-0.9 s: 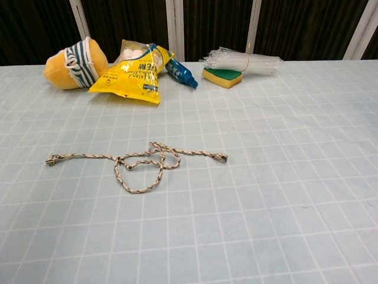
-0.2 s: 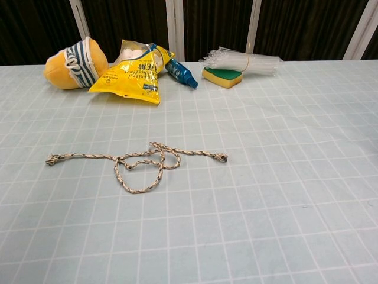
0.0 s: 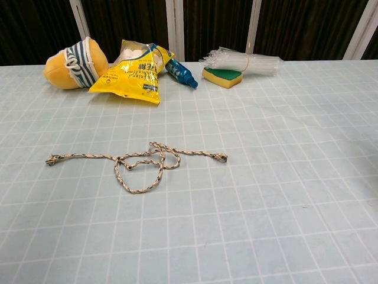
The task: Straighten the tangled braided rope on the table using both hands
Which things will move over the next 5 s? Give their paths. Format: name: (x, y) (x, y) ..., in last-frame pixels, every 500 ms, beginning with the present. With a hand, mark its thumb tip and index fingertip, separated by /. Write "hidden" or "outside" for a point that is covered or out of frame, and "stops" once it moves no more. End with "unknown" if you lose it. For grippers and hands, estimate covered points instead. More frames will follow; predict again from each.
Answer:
beige braided rope: (142, 162) (142, 162) (142, 162) (142, 162) (142, 162) (142, 162) (143, 162) (148, 162) (153, 161) (157, 161) (159, 161)
left robot hand: outside outside outside outside outside outside outside outside outside (60, 148)/(64, 138) (64, 156)/(68, 148)
right robot hand: outside (298, 128)/(289, 101) (240, 148)/(238, 130) (221, 157)/(222, 143) (215, 159)/(216, 151) (215, 160)/(217, 154) (220, 157)/(222, 152) (235, 148)/(236, 143) (253, 142)/(254, 136) (261, 137)/(262, 133) (267, 136)/(268, 131)

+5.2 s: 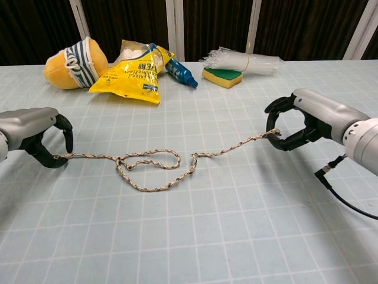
beige braided rope: (160, 160) (161, 160) (162, 159) (167, 146) (184, 134) (185, 130) (185, 134) (186, 154) (189, 166) (193, 165) (194, 165)
left robot hand: (67, 160)/(70, 152) (68, 161)/(70, 156) (68, 153)/(69, 148) (38, 127)/(39, 121) (0, 120)/(1, 114) outside outside outside outside outside outside
right robot hand: (269, 136)/(270, 131) (269, 136)/(270, 131) (272, 135)/(273, 130) (314, 114)/(315, 109) (370, 101)/(371, 96) outside outside outside outside outside outside

